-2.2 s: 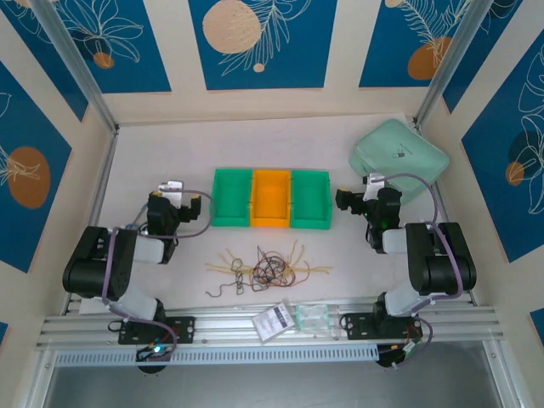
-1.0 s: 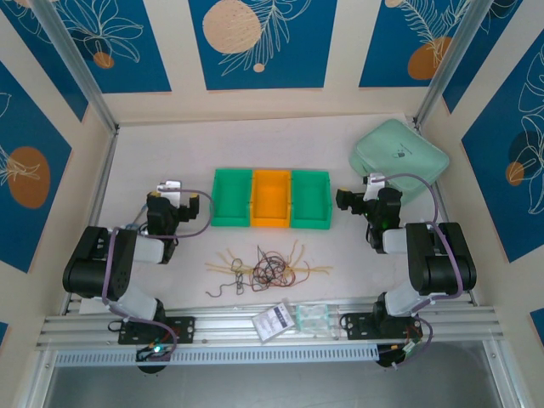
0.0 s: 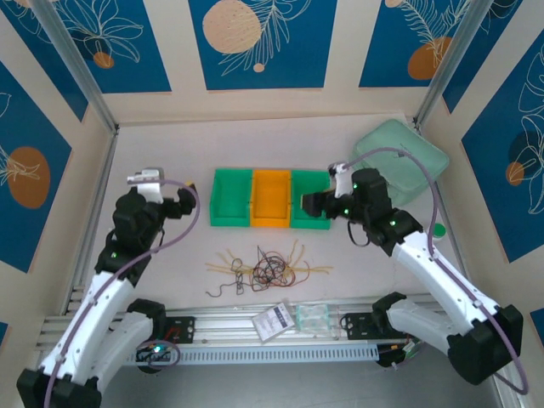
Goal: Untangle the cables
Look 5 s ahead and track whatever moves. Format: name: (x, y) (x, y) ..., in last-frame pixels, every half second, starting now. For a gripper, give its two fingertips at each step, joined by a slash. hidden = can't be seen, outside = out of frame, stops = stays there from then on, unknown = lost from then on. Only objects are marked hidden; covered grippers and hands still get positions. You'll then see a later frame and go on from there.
black cable: (269, 267) (269, 267) (269, 267) (269, 267) (269, 267) (269, 267) (267, 259) (265, 251) (264, 238) (263, 226) (263, 214)
kinked black cable: (235, 279) (235, 279) (235, 279) (235, 279) (235, 279) (235, 279) (241, 271) (246, 263) stops
yellow cable: (232, 266) (232, 266) (232, 266) (232, 266) (232, 266) (232, 266) (235, 262) (239, 258) stops
robot's left gripper: (156, 182)/(189, 182) (169, 214)/(198, 213) (172, 222)/(198, 221) (182, 223)/(208, 224) (187, 220)/(207, 222) (188, 219)/(207, 221) (194, 218)/(210, 221) (208, 216)/(222, 220) (220, 221)/(233, 226) (235, 226)/(246, 233) (251, 239)/(261, 247)
robot's right gripper: (305, 197)/(325, 193) (276, 250)/(291, 245) (251, 247)/(266, 243) (255, 254)/(266, 250) (256, 249)/(261, 247) (257, 249)/(259, 249) (261, 228)/(261, 227) (266, 211)/(266, 211) (263, 195)/(264, 195) (271, 185)/(271, 185) (278, 168)/(278, 168)

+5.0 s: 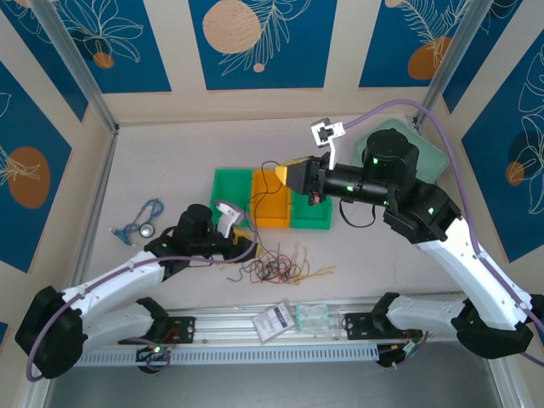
black cable: (263, 214) (278, 202) (293, 191) (324, 180) (365, 172) (355, 160) (342, 154) (328, 156) (318, 164) (315, 176) (311, 198)
robot's left gripper: (251, 239)/(260, 246) (264, 255)/(274, 263) (270, 264)/(280, 272) (270, 264)/(280, 272) (271, 264)/(280, 272) (272, 252)/(284, 262) (255, 234)/(271, 247) (244, 231)/(262, 242) (237, 228)/(255, 239) (233, 230)/(252, 240) (231, 229)/(250, 239)
robot's right gripper: (278, 168)/(278, 168) (287, 159)/(287, 158) (308, 145)/(308, 144) (349, 138)/(349, 138) (398, 132)/(398, 132) (381, 135)/(382, 135) (344, 122)/(344, 122) (352, 115)/(352, 115) (343, 120)/(343, 120) (337, 133)/(337, 133) (321, 169)/(322, 169)

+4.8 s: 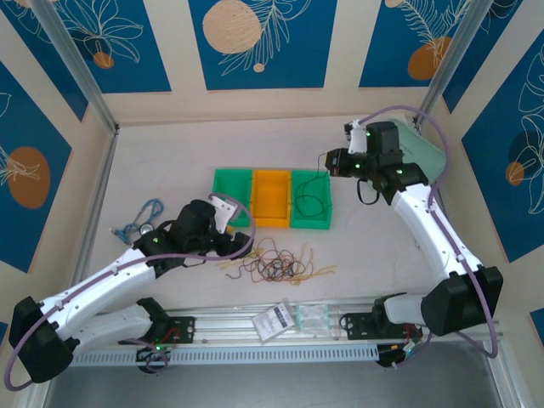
robot's left gripper: (232, 229)/(251, 239) (230, 229)/(248, 239) (227, 232)/(246, 241) (226, 234)/(246, 243) (224, 235)/(244, 244) (222, 234)/(241, 242) (221, 235)/(239, 243) (218, 235)/(237, 242) stops
robot's right gripper: (327, 159)/(328, 159) (317, 180)/(317, 180) (306, 189)/(309, 188) (296, 188)/(300, 187) (294, 189)/(300, 188) (301, 180)/(310, 178) (285, 176)/(290, 174) (292, 177)/(297, 175) (294, 182)/(299, 181) (289, 186)/(296, 184) (287, 185)/(294, 181)

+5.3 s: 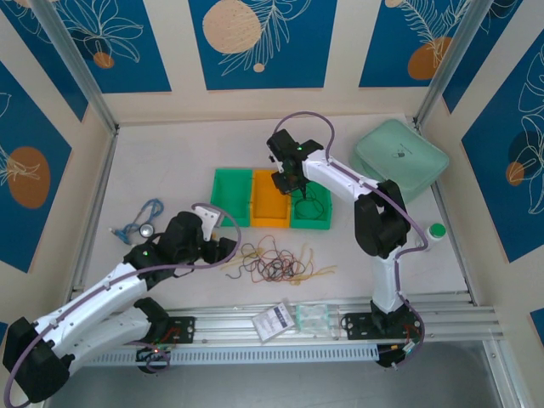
robot's right gripper: (286, 188)/(293, 185) (284, 191)/(290, 187) (284, 190)/(291, 186) (291, 192)/(295, 189) (289, 193)/(295, 189) (286, 194)/(293, 190) (285, 191)/(292, 186) (285, 193)/(291, 189) (290, 195)/(294, 192) (301, 193)/(301, 193) (305, 194)/(305, 194)

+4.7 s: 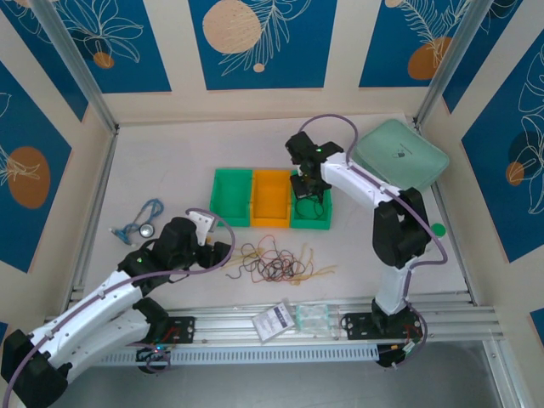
kinked black cable: (246, 263) (246, 263) (246, 263) (246, 263) (246, 263) (246, 263) (246, 263) (248, 261) (250, 258) (252, 250) (251, 242)
yellow cable: (239, 258) (239, 258) (239, 258) (239, 258) (239, 258) (239, 258) (239, 258) (239, 256) (240, 255) (243, 243) (238, 244)
robot's left gripper: (210, 239)/(228, 246) (211, 241)/(229, 248) (212, 239)/(230, 246) (216, 241)/(230, 246) (232, 252)/(241, 256) (242, 260)/(248, 262) (243, 256)/(250, 258) (246, 259)/(248, 260) (252, 249)/(252, 249) (248, 236)/(249, 236) (246, 227)/(246, 227)
robot's right gripper: (308, 192)/(308, 192) (301, 196)/(302, 196) (301, 195)/(307, 195) (303, 192)/(311, 191) (287, 245)/(293, 243) (284, 246)/(291, 244) (283, 245)/(290, 243) (282, 246)/(289, 244) (273, 253)/(279, 251) (271, 262)/(276, 261) (271, 263)/(276, 262)

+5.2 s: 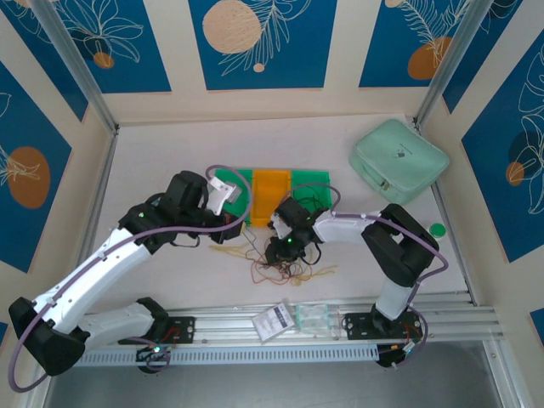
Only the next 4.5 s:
kinked black cable: (251, 240) (243, 225) (234, 203) (229, 188) (242, 194) (275, 189) (302, 188) (305, 197) (307, 204) (308, 206)
robot's left gripper: (244, 226)/(244, 226) (234, 214)/(234, 214) (221, 183)/(221, 183) (212, 169)/(212, 169) (226, 173)/(226, 174) (264, 169)/(264, 169) (292, 161)/(292, 161) (311, 176)/(311, 176) (308, 195)/(308, 195) (307, 187)/(314, 191)
robot's right gripper: (270, 262)/(275, 262) (267, 258)/(272, 258) (268, 258)/(273, 257) (271, 257)/(276, 256) (286, 224)/(292, 223) (343, 218)/(350, 220) (345, 221)/(350, 223) (344, 221)/(350, 223) (344, 221)/(349, 223) (337, 225)/(343, 227)

